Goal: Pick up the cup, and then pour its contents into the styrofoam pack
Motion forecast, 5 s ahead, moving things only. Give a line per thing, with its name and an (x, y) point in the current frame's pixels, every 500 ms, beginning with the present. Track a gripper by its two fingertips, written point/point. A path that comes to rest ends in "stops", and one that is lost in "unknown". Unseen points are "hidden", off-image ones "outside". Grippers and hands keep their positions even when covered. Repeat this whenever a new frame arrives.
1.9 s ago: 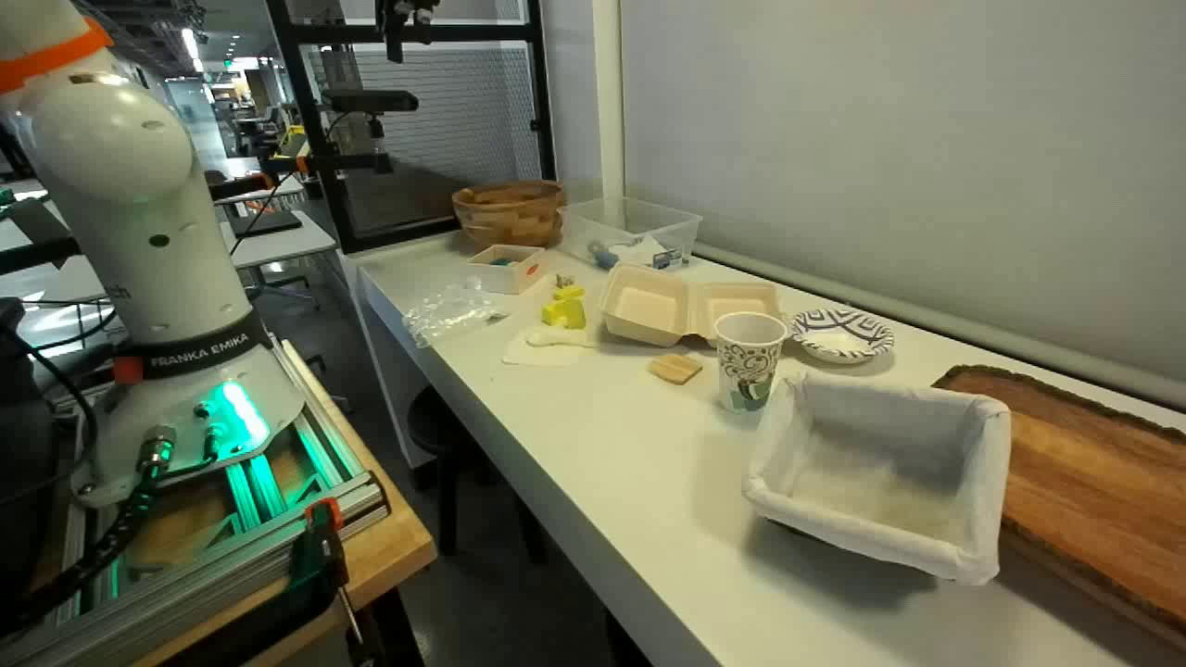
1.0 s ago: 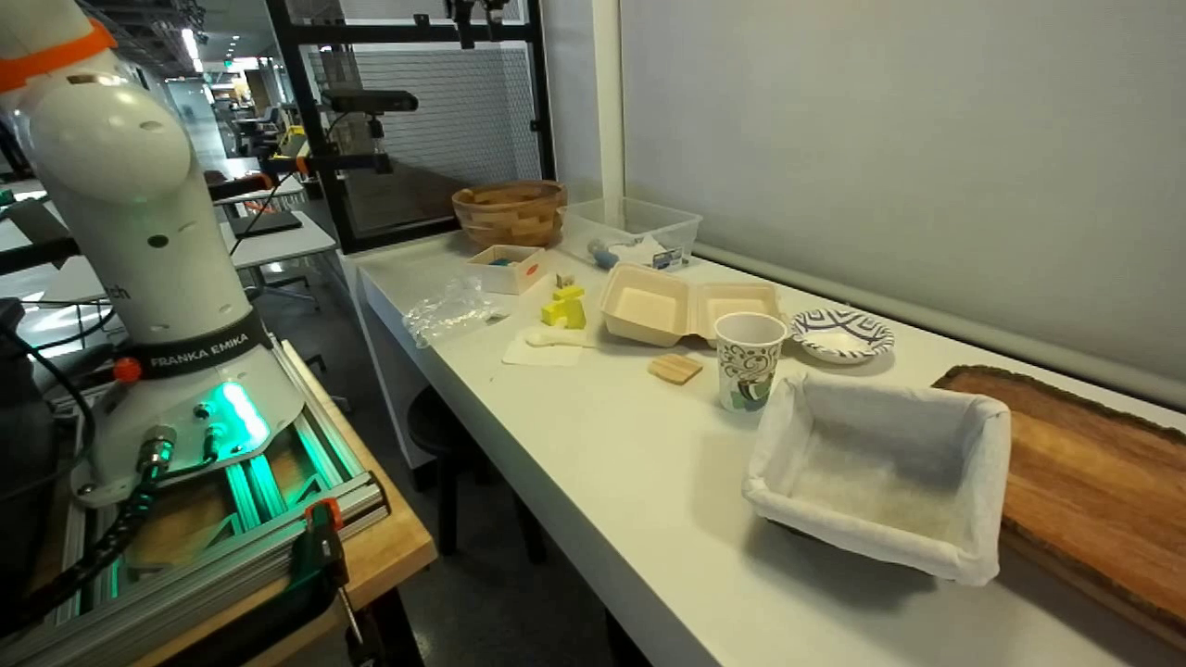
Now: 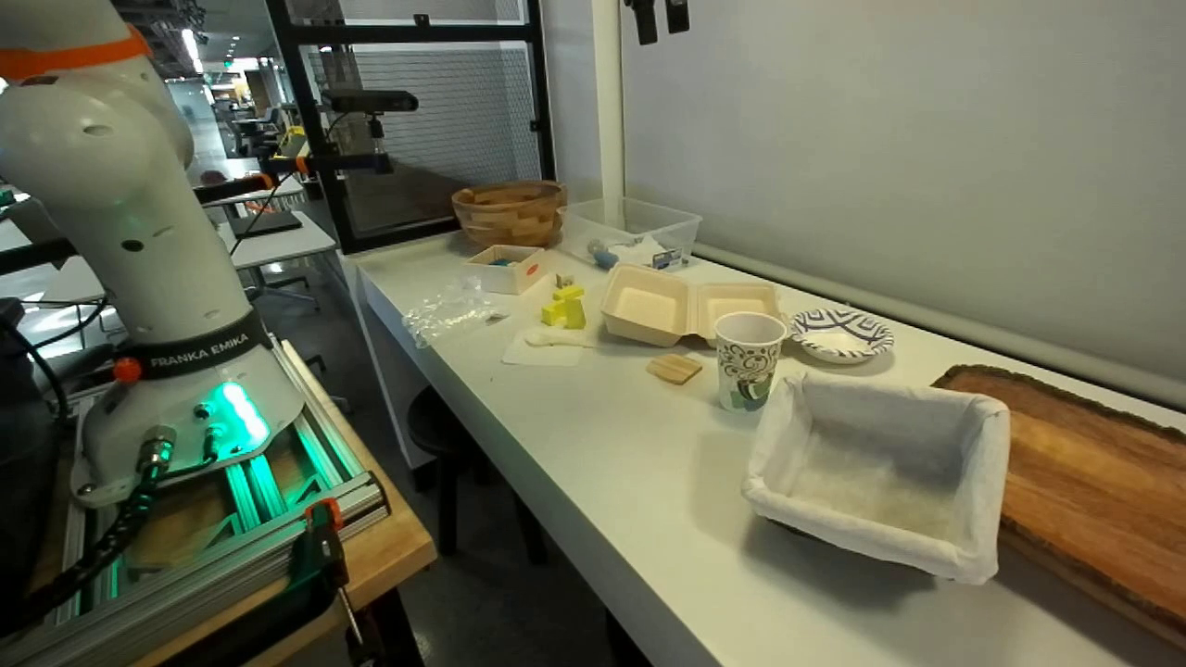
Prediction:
patterned paper cup: (749, 359) (749, 359) (749, 359) (749, 359) (749, 359) (749, 359) (749, 359) (749, 359) (749, 359) (754, 353) (696, 289)
gripper: (682, 31)/(652, 44) (698, 34)/(668, 48) (751, 105)/(740, 100) (754, 204)/(770, 185) (751, 216)/(771, 197) (739, 297)/(771, 270) (733, 322)/(767, 293) (738, 334)/(770, 305) (759, 341)/(773, 328) (769, 330)/(771, 328) (724, 261)/(725, 260)

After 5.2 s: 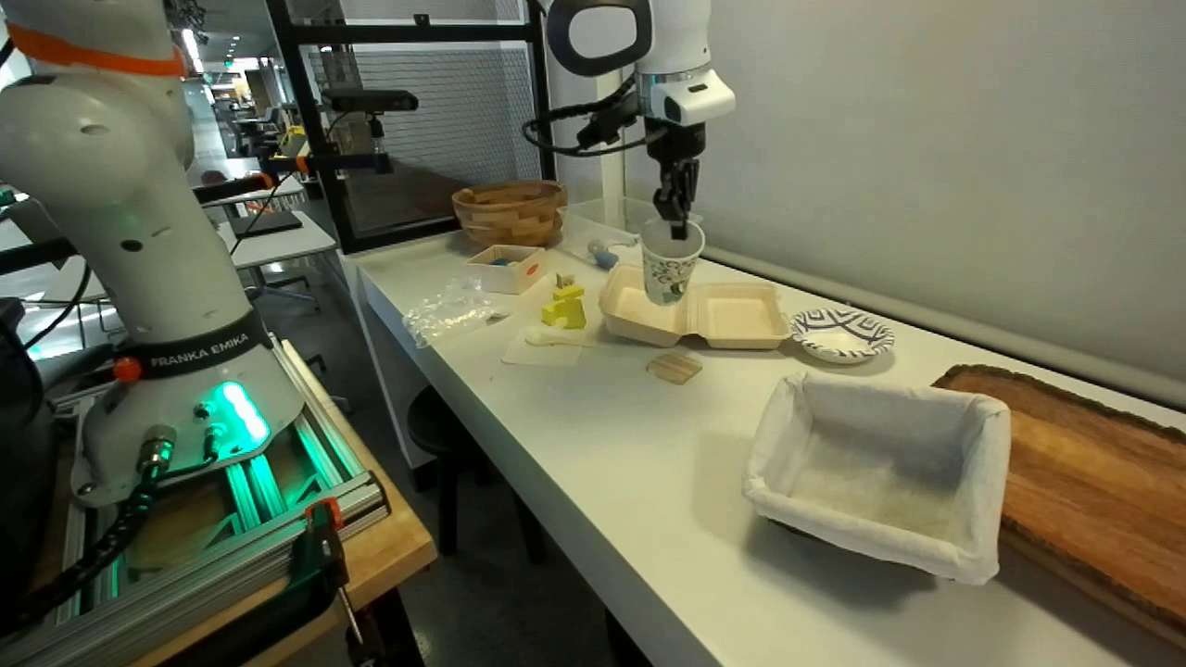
patterned paper cup: (671, 261) (641, 246) (649, 231) (659, 216) (669, 202) (674, 195) hidden hidden hidden hidden hidden
small dark pieces: hidden hidden hidden (663, 226) (668, 215) (673, 204) hidden hidden hidden (669, 322) (668, 321)
gripper: (681, 240)/(682, 239) (648, 225)/(648, 224) (648, 229)/(648, 227) (660, 212)/(660, 210) (679, 184)/(679, 182) (674, 167)/(674, 165) (662, 161)/(663, 159) (659, 163)/(659, 161) (658, 153)/(659, 151) (656, 181)/(656, 179) (642, 201)/(643, 199)

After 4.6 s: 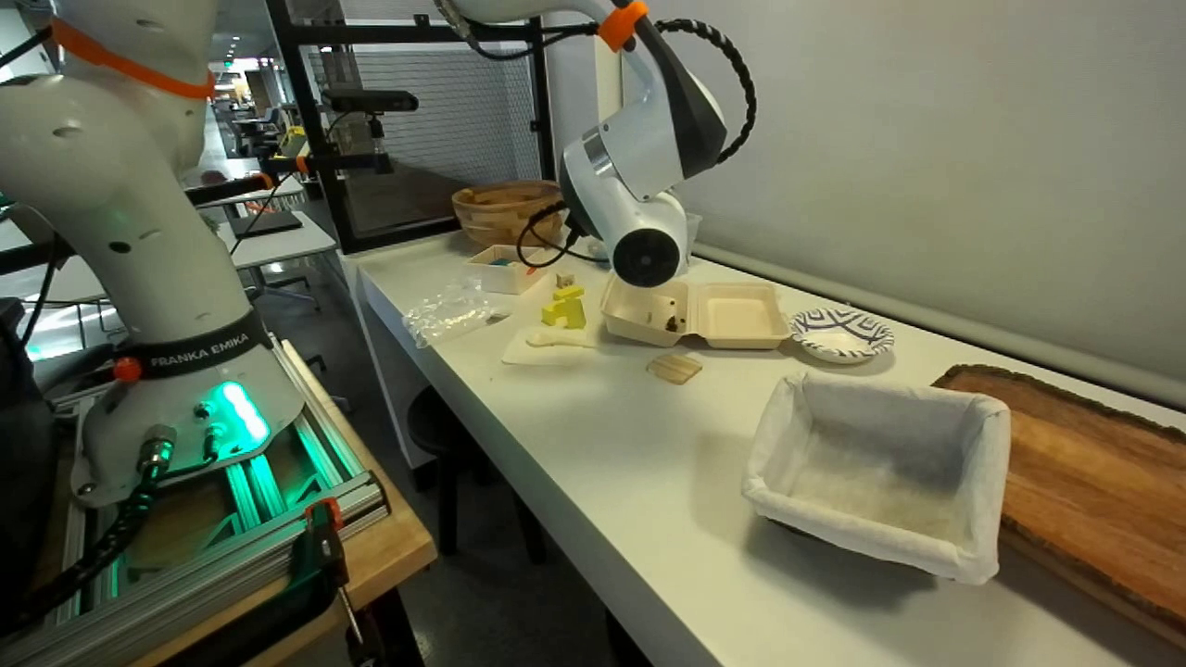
gripper: (652, 189)/(654, 187) (640, 200)/(641, 198) (646, 196)/(647, 194) (664, 186)/(665, 185) (664, 188)/(665, 186) (660, 185)/(661, 183) (663, 178)/(665, 176) (662, 150)/(664, 149) (665, 146)/(667, 145) (667, 152)/(669, 151) (658, 112)/(660, 110)

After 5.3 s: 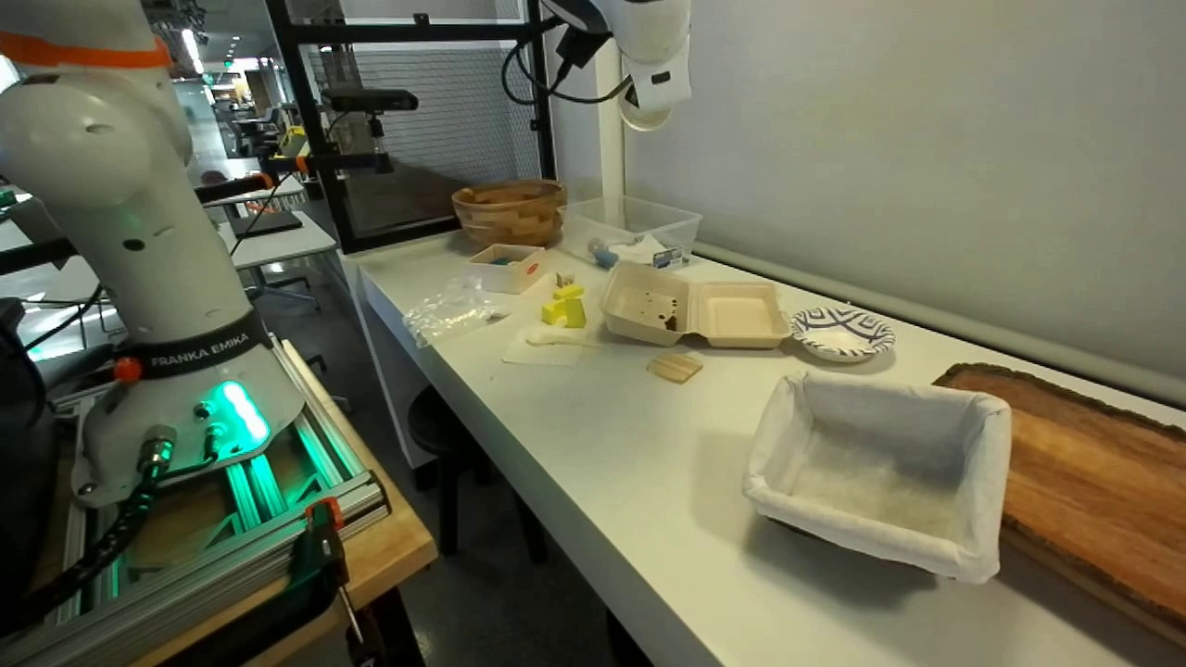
patterned paper cup: (645, 104) (653, 105) (654, 121) (650, 167) (653, 197) (659, 209) (674, 214) (690, 227) (696, 240) (700, 242) (704, 251)
gripper: (657, 87)/(658, 85) (669, 92)/(671, 90) (665, 105)/(666, 102) (657, 149)/(657, 147) (655, 191)/(655, 190) (659, 190)/(658, 189) (676, 191)/(675, 190) (683, 210)/(681, 209) (679, 224)/(677, 223) (684, 226)/(682, 226) (689, 235)/(686, 235)

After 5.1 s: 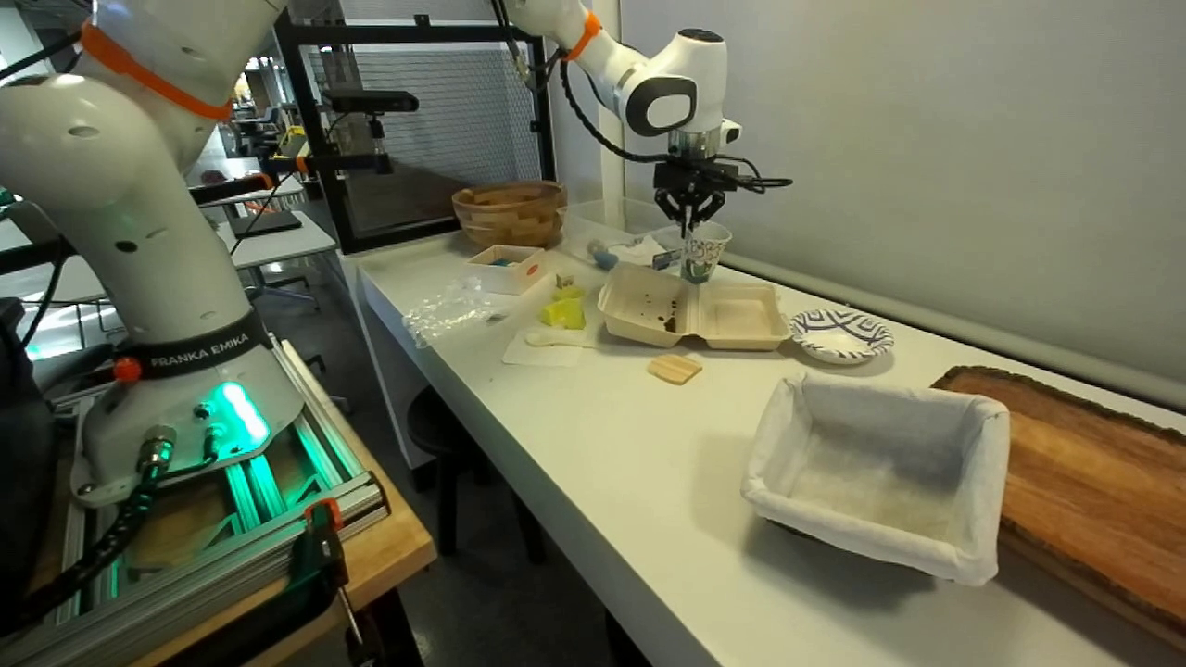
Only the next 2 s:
gripper: (690, 236)/(685, 236) (700, 203)/(670, 202) (718, 116)/(674, 117) (720, 62)/(676, 69) (715, 70)/(672, 76)

